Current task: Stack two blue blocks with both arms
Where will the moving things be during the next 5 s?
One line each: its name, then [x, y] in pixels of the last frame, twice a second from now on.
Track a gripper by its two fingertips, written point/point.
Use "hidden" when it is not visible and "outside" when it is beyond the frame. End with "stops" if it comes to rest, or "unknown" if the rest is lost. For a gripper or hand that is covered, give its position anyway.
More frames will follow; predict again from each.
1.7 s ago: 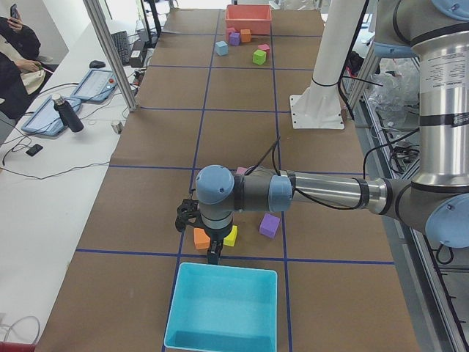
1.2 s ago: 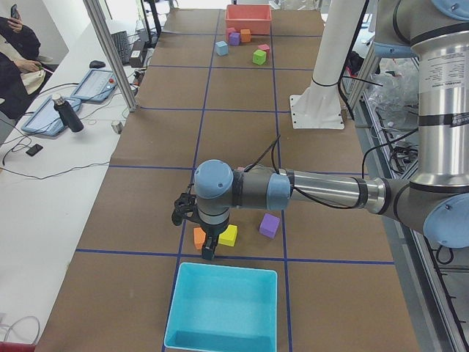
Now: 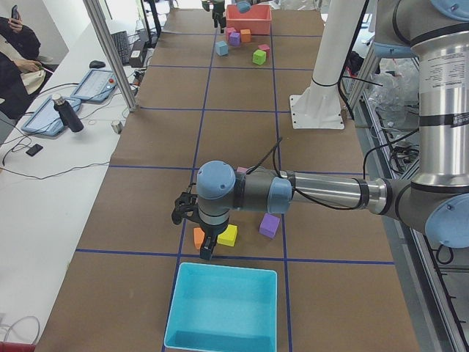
light blue block: [221, 48] [221, 48] [221, 48] [221, 48] [221, 48] [222, 59] [223, 74] [223, 89] [227, 97] [231, 101] [234, 105]
robot's right gripper: [222, 35]/[216, 30] [223, 43]/[217, 38] [223, 46]/[218, 41] [225, 51]/[219, 45] [225, 53]/[221, 49] [217, 54]/[214, 50] [212, 70]/[211, 67] [220, 94]/[220, 89] [232, 106]/[233, 100] [234, 109]/[235, 102] [234, 111]/[234, 104]

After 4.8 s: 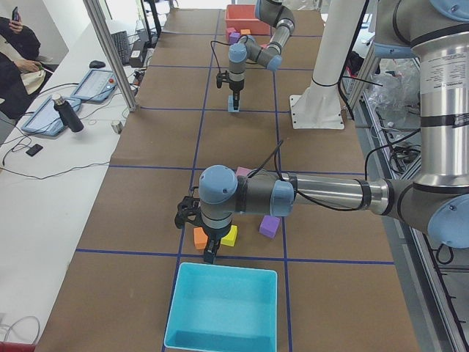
robot's left gripper: [211, 258]/[220, 231] [211, 258]/[220, 231] [211, 257]/[219, 230] [190, 236]/[203, 213] [183, 215]/[198, 194] [190, 195]/[205, 178] [202, 189]/[216, 173] [208, 186]/[218, 170] [207, 190]/[216, 174] [205, 193]/[214, 177] [207, 196]/[216, 181]
robot's right gripper: [235, 110]/[235, 103] [233, 113]/[233, 104] [225, 97]/[225, 88] [217, 69]/[215, 60] [210, 39]/[208, 31] [223, 13]/[218, 6] [236, 3]/outside stops

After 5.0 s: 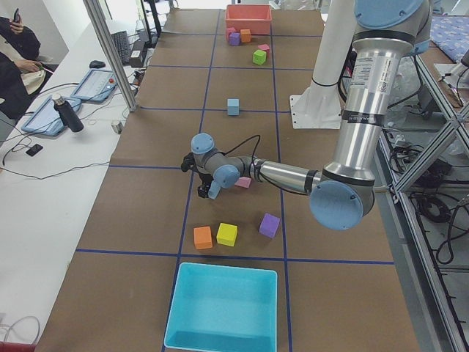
light blue block: [211, 188] [208, 177] [207, 162] [218, 126] [224, 111] [229, 101] [232, 96] stops
robot's left gripper: [207, 196]/[216, 181] [209, 192]/[216, 181] [203, 169]/[209, 159] [214, 134]/[218, 125] [231, 106]/[232, 99] [231, 102]/[232, 95] [234, 102]/[235, 96] [234, 103]/[235, 97] [234, 104]/[235, 97] [232, 105]/[234, 96] [231, 100]/[233, 89]

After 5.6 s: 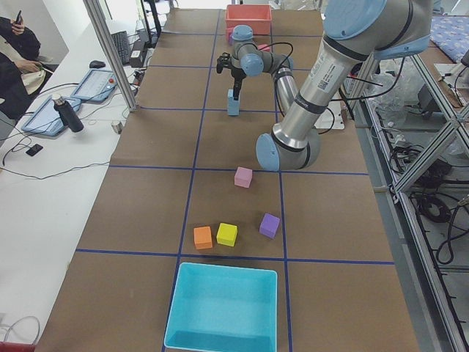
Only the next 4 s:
robot's left gripper: [235, 102]/[239, 90] [220, 127]/[229, 115] [202, 178]/[216, 162] [211, 247]/[222, 223] [215, 260]/[224, 233] [217, 262]/[226, 235] [223, 266]/[231, 239] stops

